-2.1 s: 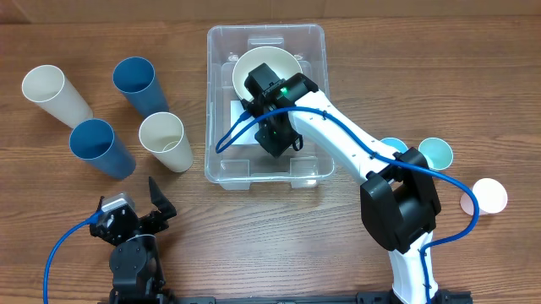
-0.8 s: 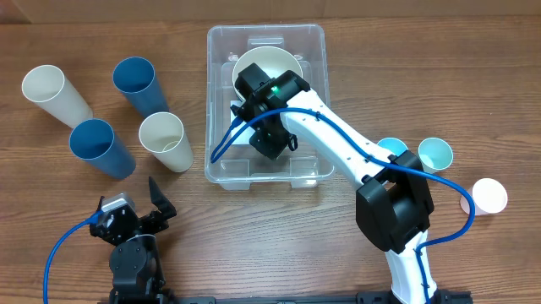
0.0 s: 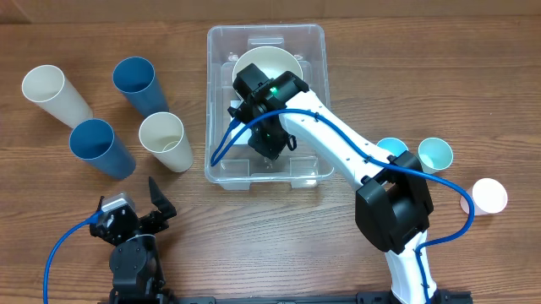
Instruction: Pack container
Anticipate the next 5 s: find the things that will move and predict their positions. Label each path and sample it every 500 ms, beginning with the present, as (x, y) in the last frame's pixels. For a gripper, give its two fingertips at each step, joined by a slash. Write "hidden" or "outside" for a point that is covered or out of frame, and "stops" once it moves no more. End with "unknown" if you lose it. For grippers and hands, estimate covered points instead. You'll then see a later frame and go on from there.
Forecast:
small pink cup: (484, 197) (484, 197) (484, 197) (484, 197) (488, 192) (505, 171) (522, 150) (452, 132) (323, 117) (267, 120) (264, 132)
robot's right gripper: (266, 154)/(276, 140) (261, 128)/(284, 106) (379, 75)/(413, 86) (472, 116)/(513, 148) (502, 178)/(524, 220) (489, 197)/(500, 219) (503, 197)/(503, 197) (465, 62)/(465, 62) (296, 99)/(296, 99) (284, 118)/(284, 118) (274, 124)/(293, 120)

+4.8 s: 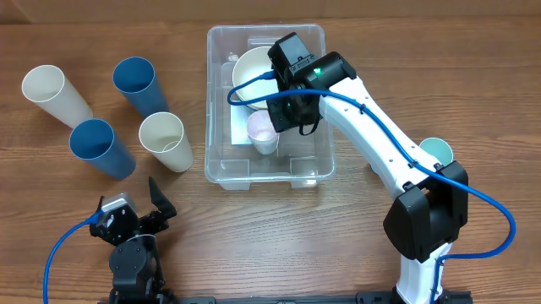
small green cup: (433, 156) (433, 156) (433, 156) (433, 156) (406, 117) (380, 77) (351, 52) (315, 84) (278, 116) (264, 128) (264, 128)
robot's right gripper: (274, 124)/(292, 119) (288, 111)/(309, 107) (452, 98)/(480, 115) (438, 156)/(461, 172) (431, 172)/(432, 172) (470, 107)/(470, 108) (342, 58)/(342, 58) (275, 103)/(275, 103) (278, 126)/(286, 125) (281, 92)/(306, 89) (399, 91)/(424, 100)

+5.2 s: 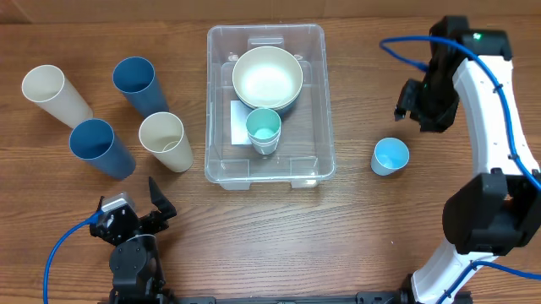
small light blue cup: (390, 156) (390, 156) (389, 155) (385, 147) (330, 122) (275, 97) (268, 113) (263, 125) stops
robot's left gripper: (106, 197)/(150, 179) (106, 197)/(150, 179) (106, 197)/(150, 179) (106, 197)/(150, 179) (106, 197)/(150, 179) (106, 197)/(150, 179) (106, 197)/(150, 179) (106, 197)/(150, 179) (106, 197)/(150, 179) (117, 190)/(161, 177) (143, 141)/(193, 152)
robot's right gripper: (396, 121)/(419, 129) (395, 146)/(413, 154) (397, 153)/(415, 161) (395, 158)/(395, 158) (387, 70)/(387, 70) (289, 98)/(289, 98) (280, 112)/(282, 111) (269, 116)/(301, 109) (422, 52)/(465, 71) (448, 55)/(488, 79) (447, 55)/(487, 79)

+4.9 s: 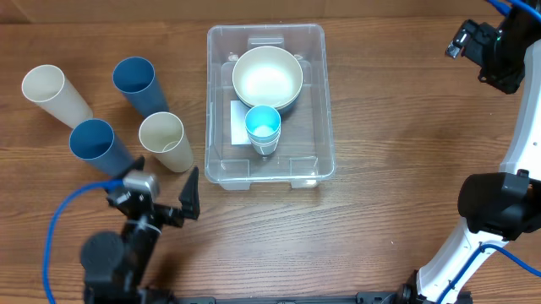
tall cream cup: (167, 142) (167, 142) (167, 142) (167, 142) (167, 142) (182, 129) (209, 109) (235, 88) hidden (306, 141) (306, 144)
robot's left gripper: (145, 158)/(195, 168) (130, 79)/(184, 95) (158, 106)/(198, 113) (156, 139)/(193, 141) (150, 142)/(184, 143) (172, 140)/(172, 140) (175, 123)/(175, 123) (249, 97)/(249, 97) (312, 138)/(312, 138) (315, 152)/(315, 152) (317, 157)/(318, 158)

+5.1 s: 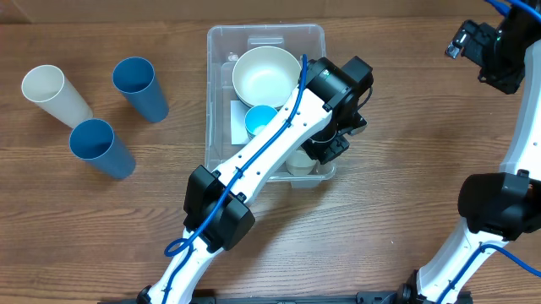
robot's left gripper: (318, 157)/(318, 157) (318, 152)/(330, 168) (315, 147)/(334, 173) (322, 135)/(341, 162) (155, 53)/(216, 73) (92, 39)/(147, 36) (138, 73)/(177, 73) (168, 92)/(168, 92) (149, 57)/(149, 57) (230, 73)/(230, 73) (242, 121)/(242, 121)

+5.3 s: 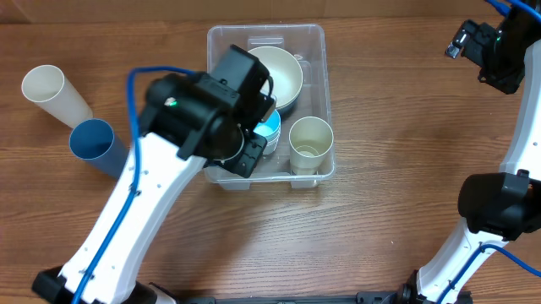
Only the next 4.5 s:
robot's left gripper: (241, 155)/(242, 155) (247, 157)/(247, 157) (250, 166)/(250, 166) (241, 166)/(253, 173) (237, 144)/(257, 154) (237, 150)/(246, 155) (225, 119)/(245, 127) (75, 112)/(103, 102) (110, 121)/(129, 115) (121, 129)/(139, 125)

